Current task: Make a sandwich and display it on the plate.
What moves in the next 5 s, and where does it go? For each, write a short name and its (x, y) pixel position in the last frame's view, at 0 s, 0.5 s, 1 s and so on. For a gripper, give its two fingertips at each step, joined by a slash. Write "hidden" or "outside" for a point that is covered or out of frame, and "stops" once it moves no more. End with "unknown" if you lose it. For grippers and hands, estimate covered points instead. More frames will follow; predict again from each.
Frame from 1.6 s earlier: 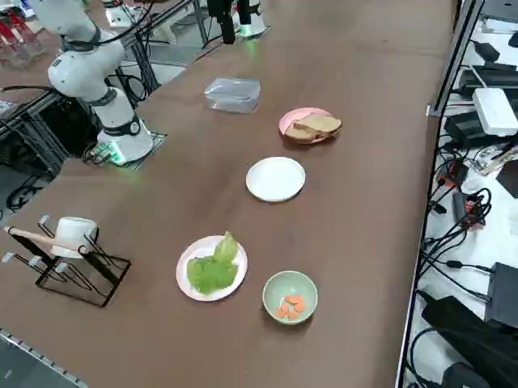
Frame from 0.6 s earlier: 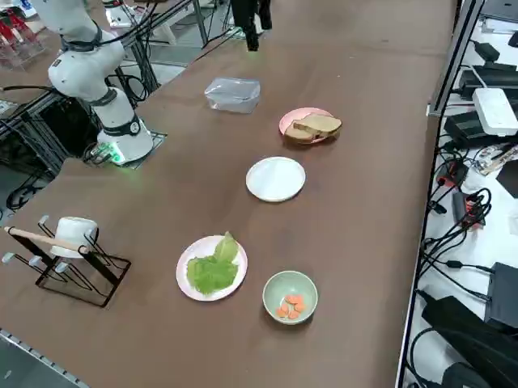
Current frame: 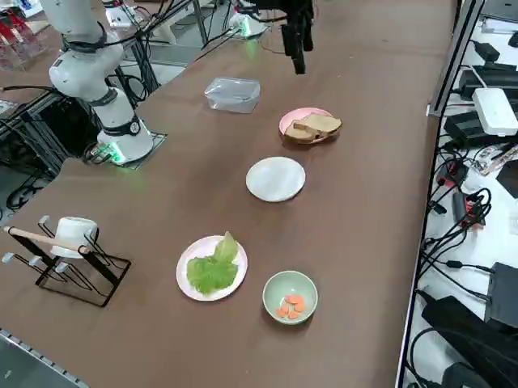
gripper: (301, 72)/(309, 50) (319, 82)/(325, 60) (332, 83)/(330, 58) (345, 91)/(339, 67) (352, 102)/(341, 78) (359, 100)/(346, 78) (360, 103)/(347, 81) (358, 115)/(343, 95) (355, 126)/(341, 104) (343, 134)/(330, 112) (339, 136)/(327, 114)

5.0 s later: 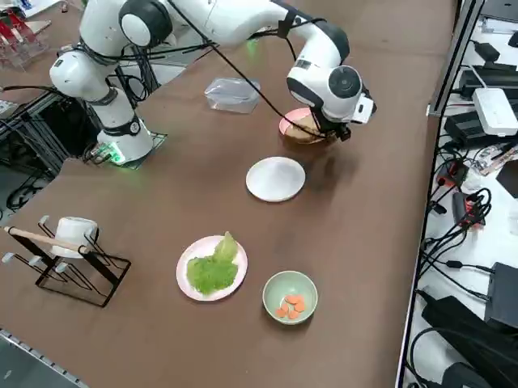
slice of bread: (318, 124) (318, 124) (318, 124) (318, 124) (318, 124) (318, 124) (318, 124) (319, 123) (324, 118) (328, 114) (327, 113)
gripper: (339, 136)/(327, 114) (341, 137)/(330, 115) (342, 139)/(334, 116) (340, 144)/(332, 121) (340, 143)/(333, 123) (335, 140)/(330, 123) (334, 138)/(329, 123) (332, 134)/(330, 128) (335, 129)/(334, 126) (340, 114)/(339, 112) (349, 85)/(348, 83)

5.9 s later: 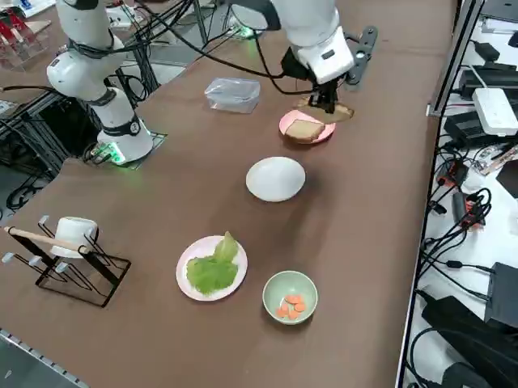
slice of bread: (326, 111) (306, 127) (287, 142) (278, 153) (281, 159) (283, 165) (285, 168) (285, 171) (284, 176) (283, 180) (283, 180)
gripper: (332, 108)/(333, 106) (308, 132)/(310, 130) (272, 151)/(274, 149) (270, 159)/(272, 157) (274, 168)/(276, 166) (279, 170)/(280, 169) (278, 172)/(280, 170) (272, 178)/(281, 169) (263, 182)/(285, 161) (259, 185)/(279, 160) (256, 180)/(272, 152)

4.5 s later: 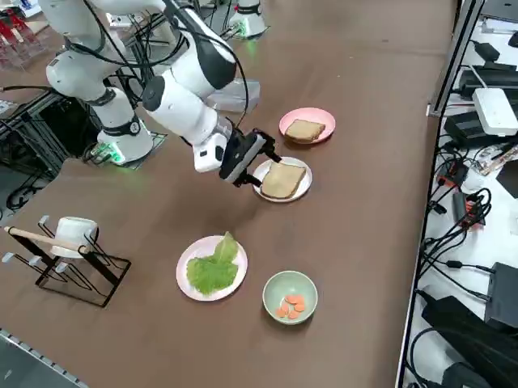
green bowl: (290, 297) (290, 297) (290, 297) (290, 297) (290, 297) (290, 297) (289, 300) (288, 303) (292, 253) (297, 202) (298, 171)
orange carrot slices: (291, 306) (291, 306) (291, 306) (291, 306) (291, 306) (291, 306) (291, 308) (291, 310) (294, 262) (297, 213) (298, 182)
gripper: (259, 185)/(279, 160) (256, 180)/(272, 152) (243, 183)/(257, 153) (241, 215)/(253, 183) (270, 260)/(269, 227) (283, 291)/(277, 261) (285, 297)/(279, 272) (283, 288)/(282, 285) (286, 261)/(286, 259) (301, 184)/(301, 183) (305, 151)/(305, 149)

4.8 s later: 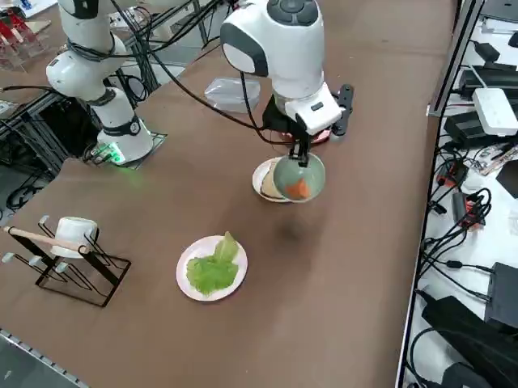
green bowl: (299, 177) (298, 166) (296, 159) (293, 157) (291, 154) (288, 155) (286, 157) stops
orange carrot slices: (298, 188) (298, 175) (296, 168) (292, 167) (288, 166) (287, 166) (287, 166) (286, 166) (285, 168) (285, 172) (288, 182)
gripper: (304, 161)/(304, 160) (306, 146)/(307, 145) (310, 138)/(311, 137) (302, 132)/(303, 131) (293, 135)/(293, 134) (292, 138)/(293, 136) (290, 142)/(290, 141) (286, 140)/(286, 139) (283, 143)/(283, 142) (281, 138)/(280, 137) (282, 138)/(282, 137)

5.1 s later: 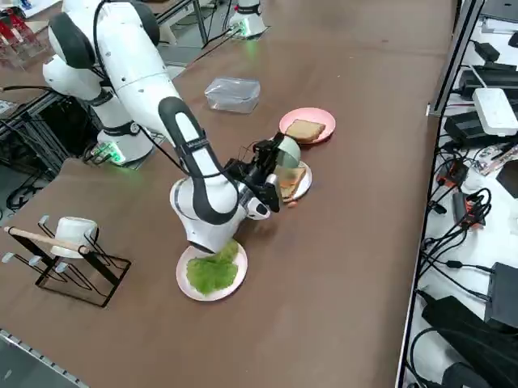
green bowl: (283, 154) (286, 152) (287, 159) (287, 190) (287, 222) (291, 250) (299, 274) (304, 293) (302, 296) stops
gripper: (282, 138)/(282, 137) (283, 137)/(283, 136) (286, 134)/(285, 133) (281, 151)/(281, 150) (288, 187)/(288, 186) (293, 237)/(293, 235) (301, 269)/(301, 267) (302, 278)/(302, 277) (297, 284)/(297, 282) (297, 290)/(294, 273) (285, 266)/(280, 236)

